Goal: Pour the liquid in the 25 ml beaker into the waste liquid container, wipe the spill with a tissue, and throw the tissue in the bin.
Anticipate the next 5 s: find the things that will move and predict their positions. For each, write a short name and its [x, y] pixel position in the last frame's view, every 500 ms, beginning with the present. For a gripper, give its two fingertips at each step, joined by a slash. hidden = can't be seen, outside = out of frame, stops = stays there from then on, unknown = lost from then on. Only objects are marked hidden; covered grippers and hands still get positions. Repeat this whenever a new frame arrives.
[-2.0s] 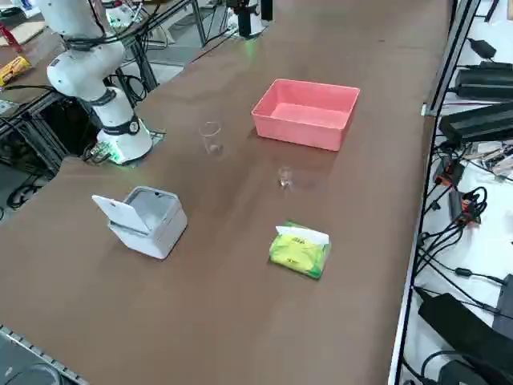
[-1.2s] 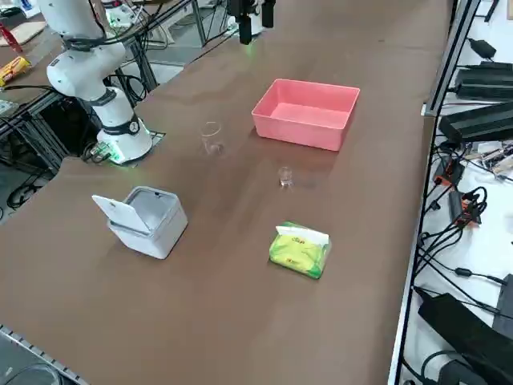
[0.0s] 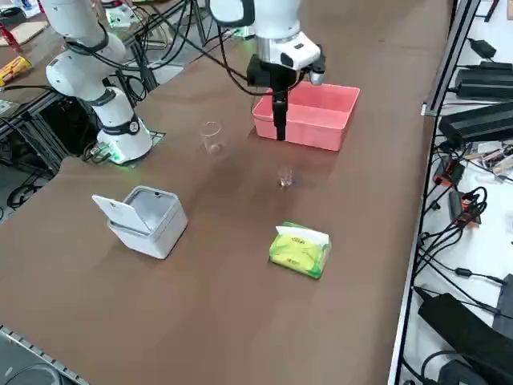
gripper: [281, 140]/[282, 119] [283, 155]/[273, 137] [286, 155]/[270, 136] [282, 152]/[262, 134] [280, 147]/[256, 132] [279, 156]/[253, 144] [286, 171]/[259, 161] [291, 177]/[264, 168] [292, 181]/[266, 173] [296, 183]/[270, 175] [301, 181]/[275, 174]

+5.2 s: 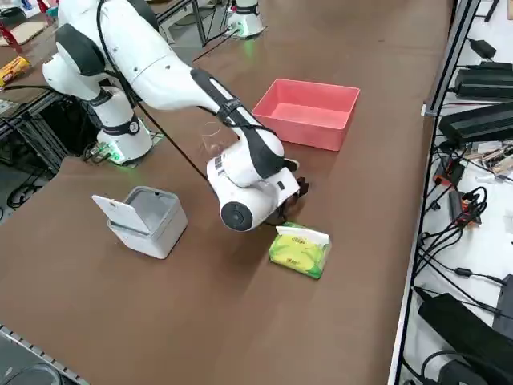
gripper: [302, 181]/[276, 174] [302, 181]/[276, 174] [301, 182]/[276, 176] [304, 181]/[279, 174] [304, 180]/[280, 174] [304, 180]/[280, 174] [305, 178]/[282, 173] [304, 177]/[284, 172] [301, 176]/[288, 173] [301, 176]/[288, 173] [306, 175]/[293, 172]

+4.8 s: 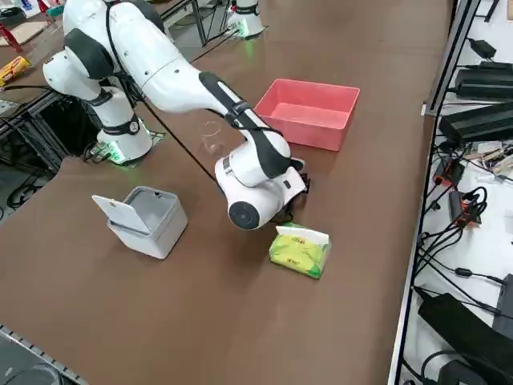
small glass beaker: hidden hidden hidden hidden hidden hidden [324, 93] [319, 92] [314, 91] [310, 90] [304, 88]
gripper: [303, 176]/[290, 173] [310, 173]/[296, 170] [321, 158]/[307, 155] [330, 136]/[315, 134] [335, 117]/[320, 114] [336, 98]/[322, 95] [330, 97]/[317, 93] [324, 101]/[311, 97] [321, 97]/[308, 93] [316, 95]/[303, 90] [311, 92]/[298, 88]

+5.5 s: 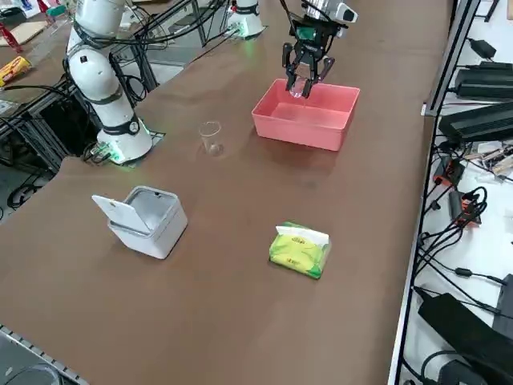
small glass beaker: [298, 87] [302, 85] [309, 82] [311, 81] [312, 83] [313, 84] [313, 85] stops
gripper: [304, 97]/[290, 92] [308, 93]/[294, 88] [316, 88]/[302, 84] [318, 88]/[304, 84] [318, 89]/[305, 85] [319, 89]/[305, 86] [318, 94]/[305, 91] [320, 99]/[306, 96] stops

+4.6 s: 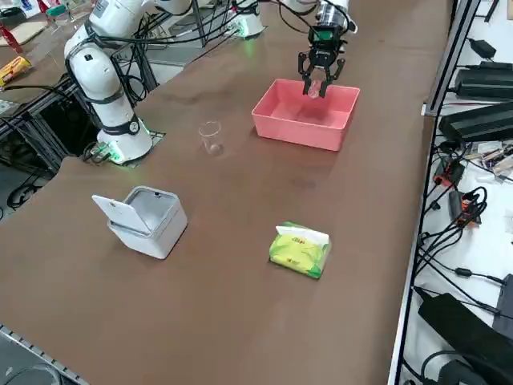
small glass beaker: [315, 88] [313, 89] [312, 89] [308, 92] [301, 102] [296, 110] hidden hidden hidden hidden hidden
gripper: [321, 97]/[307, 95] [321, 97]/[307, 95] [323, 97]/[309, 94] [314, 102]/[300, 96] [305, 110]/[290, 102] [304, 115]/[289, 108] [305, 112]/[290, 105] [308, 124]/[293, 120] [307, 146]/[292, 143] [304, 159]/[291, 155] [301, 168]/[288, 165]

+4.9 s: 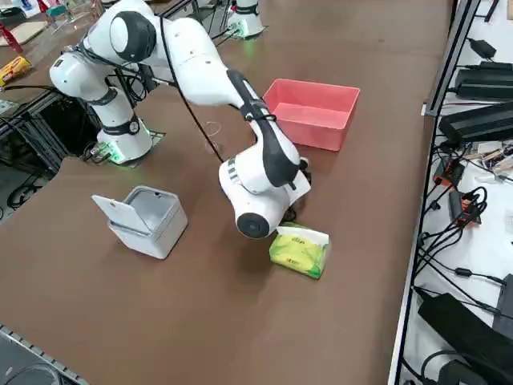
gripper: [302, 167]/[289, 163] [302, 172]/[288, 168] [303, 176]/[287, 172] [306, 181]/[280, 174] [305, 184]/[279, 176] [294, 197]/[268, 188] [284, 199]/[255, 188] [278, 187]/[247, 173] [277, 183]/[246, 168] [281, 178]/[251, 162] [293, 172]/[264, 154]

